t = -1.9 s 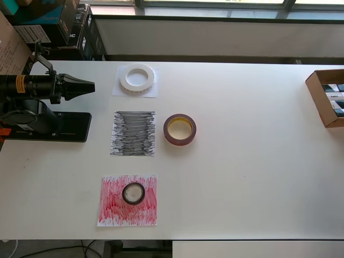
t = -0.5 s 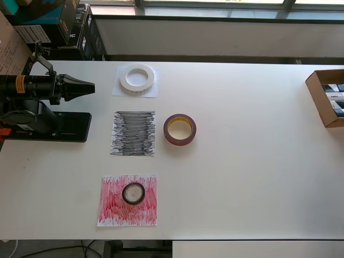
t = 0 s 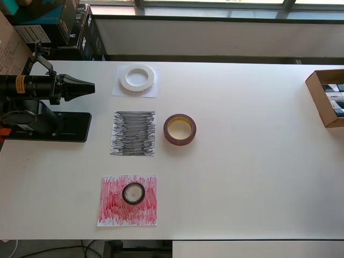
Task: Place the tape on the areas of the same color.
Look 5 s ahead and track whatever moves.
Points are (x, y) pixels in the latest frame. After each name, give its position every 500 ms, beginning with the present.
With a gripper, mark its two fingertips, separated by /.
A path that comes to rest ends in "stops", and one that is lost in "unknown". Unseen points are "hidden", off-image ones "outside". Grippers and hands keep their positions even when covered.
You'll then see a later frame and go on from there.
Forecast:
robot's right gripper: (94, 87)/(94, 88) (94, 87)/(94, 88) (88, 73)/(88, 73) (92, 15)/(92, 15) (149, 16)/(149, 16) (172, 62)/(172, 63) (167, 100)/(167, 100) (162, 118)/(162, 118) (147, 154)/(147, 154) (124, 185)/(124, 185) (131, 191)/(129, 194)

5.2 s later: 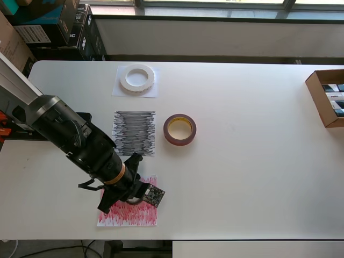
small black tape roll: (133, 193) (133, 193) (133, 193) (133, 193) (135, 196) (136, 196) (159, 174) (154, 119) (140, 117) (131, 133) (131, 135)
robot's right gripper: (135, 188)/(132, 193) (143, 175)/(140, 183) (143, 182)/(140, 190) (141, 182)/(138, 189) (142, 185)/(140, 188) (142, 185)/(141, 188) (163, 159)/(163, 162) (154, 108)/(154, 110) (136, 106)/(137, 108) (131, 126)/(131, 128) (132, 124)/(133, 126)

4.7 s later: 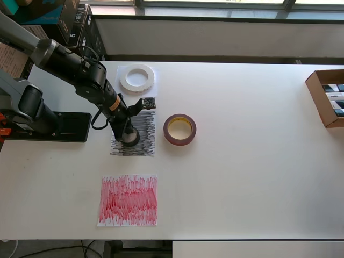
small black tape roll: (130, 137) (131, 133) (133, 131) stops
robot's right gripper: (130, 127)/(130, 129) (132, 124)/(133, 126) (133, 121)/(133, 123) (132, 121)/(133, 124) (133, 118)/(134, 124) (155, 110)/(156, 116) (174, 123)/(172, 130) (182, 133)/(180, 140) (177, 137)/(175, 144) stops

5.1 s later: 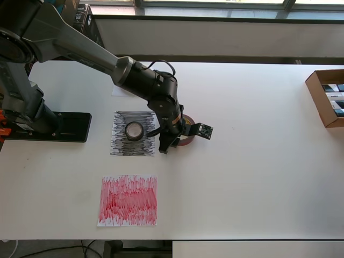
large red tape roll: (180, 130) (179, 131) (178, 132) (160, 151) (142, 170) (124, 189) (122, 197) (123, 199) (126, 199) (130, 197) (130, 199)
robot's right gripper: (177, 136)/(175, 142) (175, 140)/(173, 146) (174, 141)/(174, 144) (177, 140)/(176, 143) (141, 168)/(139, 172) (117, 202)/(115, 206) (113, 213)/(111, 217) (114, 210)/(112, 213) (118, 214)/(116, 218) (122, 210)/(120, 214) (122, 210)/(120, 214)

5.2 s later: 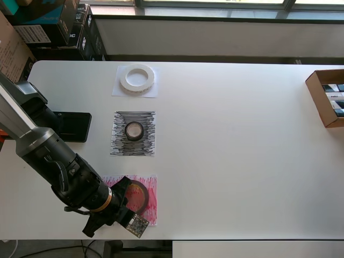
robot's right gripper: (123, 209)/(119, 214) (123, 209)/(119, 215) (136, 220)/(132, 227) (175, 150)/(175, 156) (173, 84)/(175, 88) (151, 74)/(151, 75) (124, 67)/(124, 67) (97, 73)/(97, 73) (86, 74)/(86, 74) (83, 76)/(83, 76) (80, 76)/(80, 76)

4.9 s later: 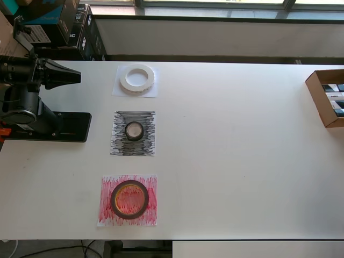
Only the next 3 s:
robot's right gripper: (80, 76)/(80, 76) (83, 74)/(83, 75) (93, 79)/(93, 79) (94, 85)/(94, 85) stops

